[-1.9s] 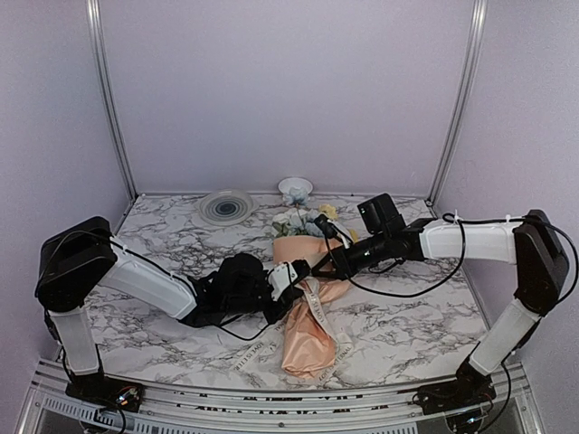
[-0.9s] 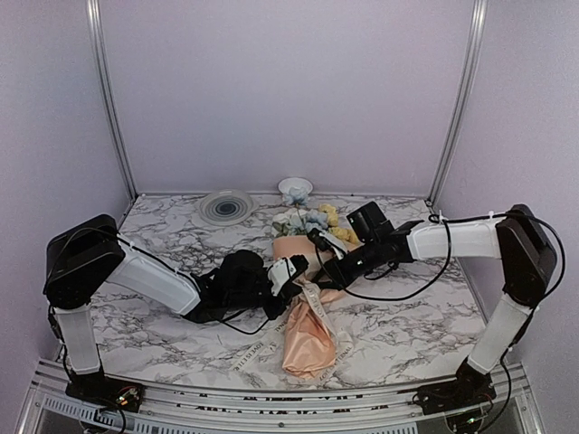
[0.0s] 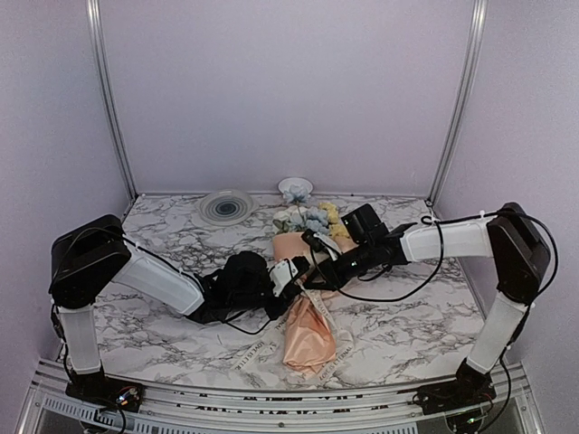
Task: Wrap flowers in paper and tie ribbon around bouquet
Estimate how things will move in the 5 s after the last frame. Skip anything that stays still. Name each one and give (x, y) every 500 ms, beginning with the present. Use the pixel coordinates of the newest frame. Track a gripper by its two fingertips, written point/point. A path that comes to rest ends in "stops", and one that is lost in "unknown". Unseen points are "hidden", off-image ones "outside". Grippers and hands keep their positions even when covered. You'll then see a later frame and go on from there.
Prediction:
robot's right gripper: (305, 286)/(307, 285) (301, 283)/(307, 279) (301, 284)/(306, 280) (303, 283)/(303, 283) (299, 298)/(299, 297) (308, 282)/(314, 279) (318, 273)/(319, 272) (309, 290)/(310, 289) (304, 289)/(306, 288) (298, 292)/(302, 290) (302, 293)/(302, 293)

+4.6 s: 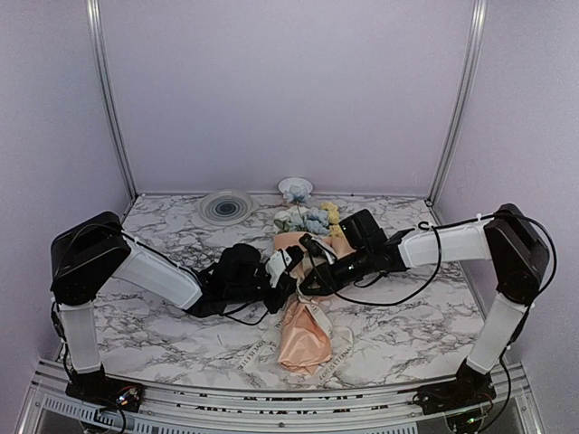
cream printed ribbon: (305, 330) (305, 330) (306, 329) (305, 327) (304, 324) (303, 321) (306, 316) (312, 313) (316, 313) (318, 316) (312, 314)
robot's left gripper: (301, 286)/(301, 286) (302, 287)/(302, 287) (299, 287)/(301, 290) (281, 273)/(293, 296) (270, 279)/(281, 307) (281, 293)/(281, 293) (266, 302)/(266, 302) (252, 304)/(252, 304) (250, 303)/(250, 303) stops
robot's right gripper: (298, 293)/(302, 291) (302, 293)/(302, 293) (304, 287)/(304, 287) (311, 283)/(311, 283) (312, 282)/(312, 282) (312, 282)/(312, 282) (325, 266)/(325, 266) (351, 275)/(351, 275) (359, 298)/(359, 298) (383, 299)/(383, 299) (386, 300)/(387, 300)

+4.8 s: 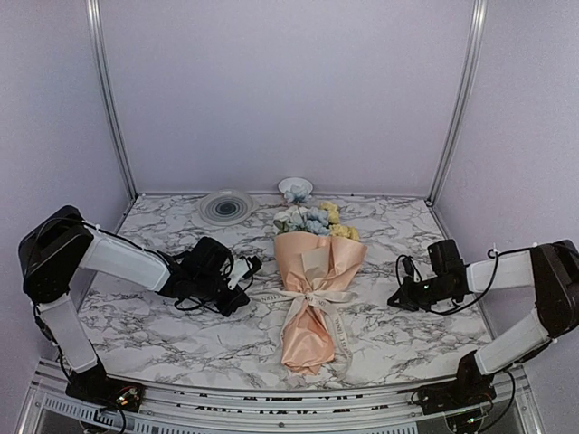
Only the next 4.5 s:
robot's left gripper: (246, 302)/(246, 302) (247, 303)/(247, 303) (246, 303)/(246, 303) (246, 304)/(246, 304) (244, 303)/(244, 303) (244, 303)/(244, 303) (246, 306)/(246, 306) (261, 325)/(266, 332) (207, 265)/(235, 279) (121, 246)/(156, 243)
robot's right gripper: (389, 301)/(389, 301) (358, 296)/(374, 298) (341, 296)/(356, 295) (351, 288)/(351, 288) (369, 302)/(369, 302) (373, 305)/(373, 305) (373, 307)/(373, 307) (377, 300)/(381, 302) (398, 249)/(424, 256) (436, 239)/(466, 253)

